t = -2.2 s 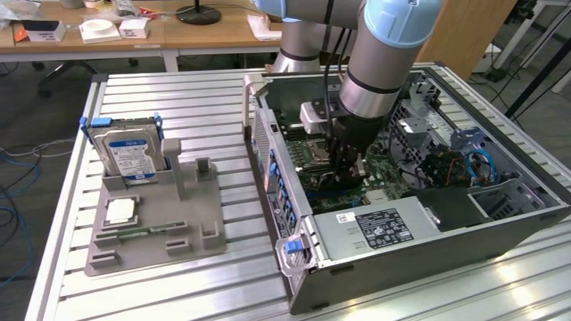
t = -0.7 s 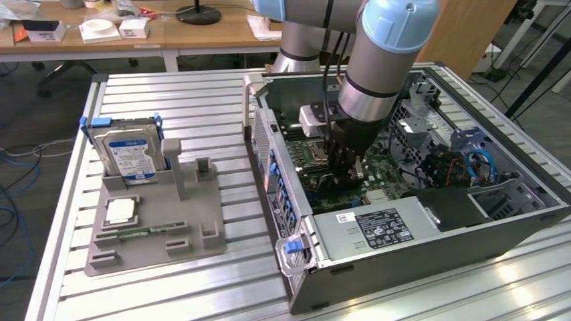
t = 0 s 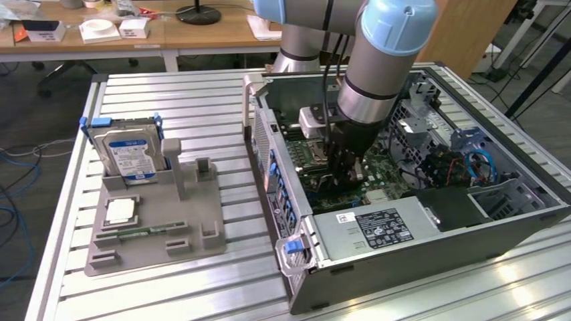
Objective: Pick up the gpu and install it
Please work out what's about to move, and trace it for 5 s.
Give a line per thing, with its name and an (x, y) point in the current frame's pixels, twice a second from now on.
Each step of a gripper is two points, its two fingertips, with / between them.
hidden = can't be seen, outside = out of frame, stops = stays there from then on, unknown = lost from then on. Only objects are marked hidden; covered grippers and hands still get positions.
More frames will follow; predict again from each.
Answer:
gripper: (324, 196)/(327, 203) (324, 196)/(326, 203) (324, 195)/(326, 203) (322, 192)/(328, 207) (322, 188)/(330, 210) (324, 182)/(332, 205) (327, 176)/(336, 199) (328, 177)/(335, 196) (329, 182)/(333, 191) (330, 186)/(331, 188) (331, 187)/(331, 187)

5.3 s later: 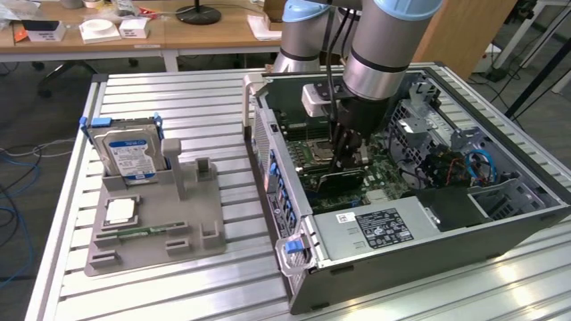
gripper: (331, 187)/(331, 187) (331, 187)/(331, 187) (331, 188)/(332, 188) (330, 190)/(330, 190) (330, 191)/(330, 191) (330, 190)/(330, 191) (332, 187)/(332, 187) (332, 184)/(332, 185) (327, 184)/(327, 184) (323, 183)/(323, 184) (318, 183)/(318, 183)

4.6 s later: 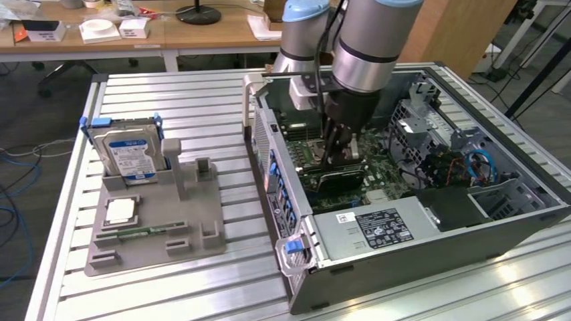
gripper: (322, 183)/(322, 184) (317, 183)/(318, 183) (312, 183)/(312, 183) (306, 182)/(306, 183) (290, 182)/(290, 182) (289, 182)/(289, 182) (289, 182)/(289, 183) (288, 184)/(288, 185) (288, 185)/(288, 185) (290, 185)/(290, 185) (295, 184)/(295, 184)

